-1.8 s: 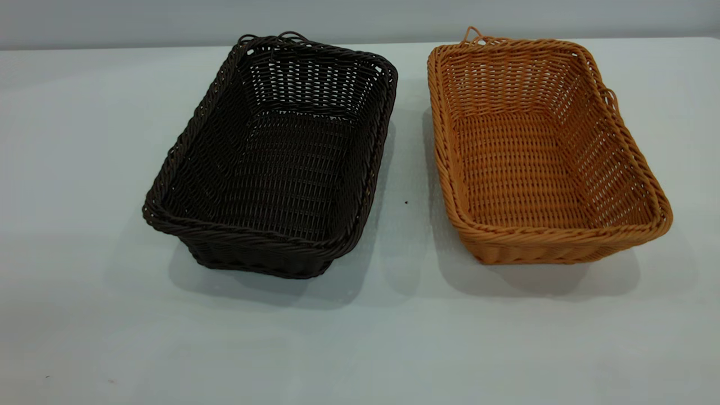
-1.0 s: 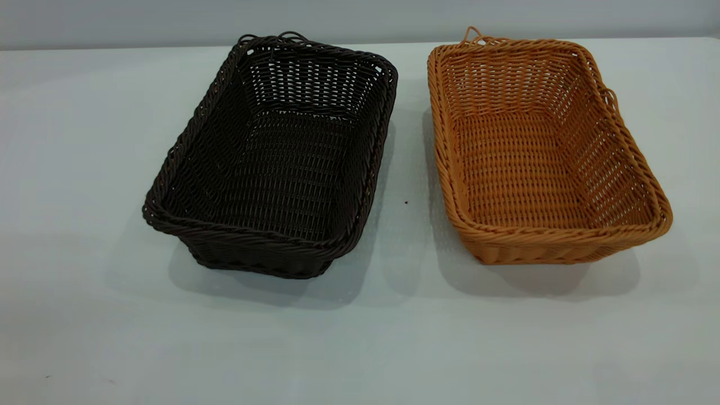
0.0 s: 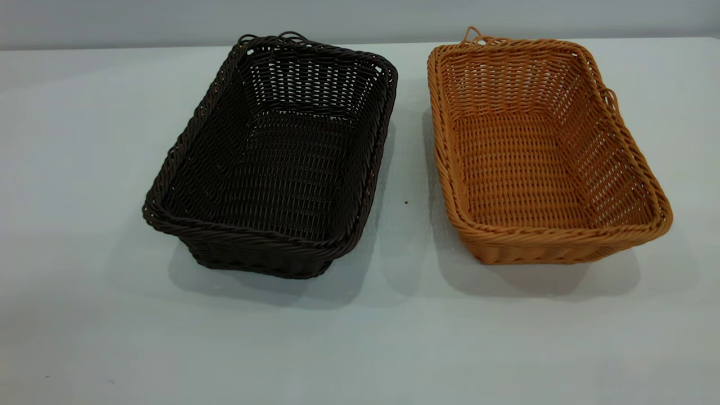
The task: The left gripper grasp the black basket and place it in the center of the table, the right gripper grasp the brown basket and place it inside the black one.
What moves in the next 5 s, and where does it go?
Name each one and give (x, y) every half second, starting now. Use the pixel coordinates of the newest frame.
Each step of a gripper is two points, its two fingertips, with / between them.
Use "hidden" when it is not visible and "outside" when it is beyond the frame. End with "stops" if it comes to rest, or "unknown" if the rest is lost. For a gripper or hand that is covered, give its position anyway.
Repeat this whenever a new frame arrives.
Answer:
black wicker basket: (276, 155) (276, 155) (276, 155) (276, 155) (276, 155) (276, 155) (276, 155) (276, 155) (275, 155) (276, 155) (289, 161)
brown wicker basket: (541, 152) (541, 152) (541, 152) (541, 152) (541, 152) (541, 152) (541, 151) (541, 150) (541, 150) (541, 144) (542, 98)
robot's left gripper: outside outside outside outside outside outside (21, 34)/(68, 24) (111, 63)/(152, 59) (179, 104)/(217, 105) (212, 163)/(237, 165) (205, 164)/(211, 166)
robot's right gripper: outside outside outside (604, 146)/(654, 213) (506, 197)/(528, 260) (507, 219)/(532, 272) (524, 208)/(544, 257) (520, 229)/(540, 278) (518, 230)/(538, 279) (533, 244)/(544, 268) (572, 196)/(575, 201)

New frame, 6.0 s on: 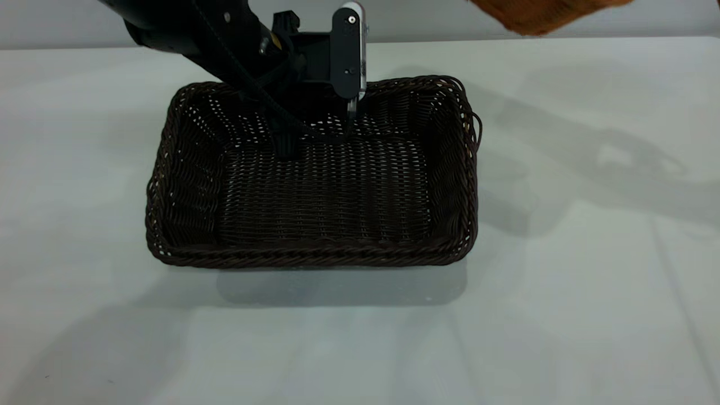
black wicker basket: (315, 173) (323, 174) (325, 174) (327, 173) (330, 172) (335, 171) stops
brown wicker basket: (544, 9) (538, 8) (479, 28) (421, 49) (374, 73) (360, 104) (347, 135) stops
robot's left gripper: (321, 112)/(321, 119) (336, 105)/(337, 124) (335, 25)/(342, 62) outside outside stops
robot's right gripper: outside outside outside outside (478, 118)/(483, 122) (465, 138)/(471, 141) (468, 138)/(487, 146) (472, 105)/(520, 118) outside outside outside

